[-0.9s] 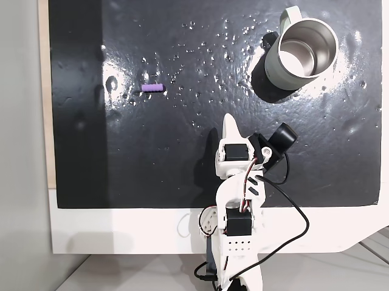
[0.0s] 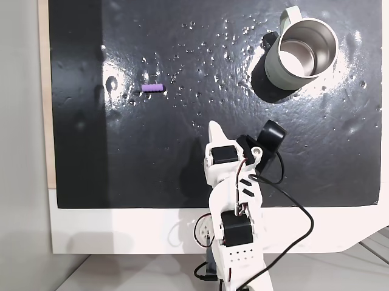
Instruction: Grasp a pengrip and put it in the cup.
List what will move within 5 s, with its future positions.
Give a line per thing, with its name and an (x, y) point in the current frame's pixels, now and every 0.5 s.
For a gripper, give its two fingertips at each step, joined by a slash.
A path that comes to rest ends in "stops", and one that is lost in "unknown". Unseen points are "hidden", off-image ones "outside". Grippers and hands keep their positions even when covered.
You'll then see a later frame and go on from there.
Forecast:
purple pengrip: (152, 88) (152, 88) (152, 88) hidden hidden hidden hidden hidden hidden (261, 64) (305, 48)
gripper: (211, 117)/(211, 117) (193, 103)/(193, 103) (174, 89)/(209, 95) (153, 81)/(184, 84) (148, 83)/(175, 85) (150, 85)/(174, 86) (148, 87)/(158, 88) (147, 88)/(149, 88) (161, 60)/(162, 60) (240, 51)/(242, 51) (310, 34)/(311, 34)

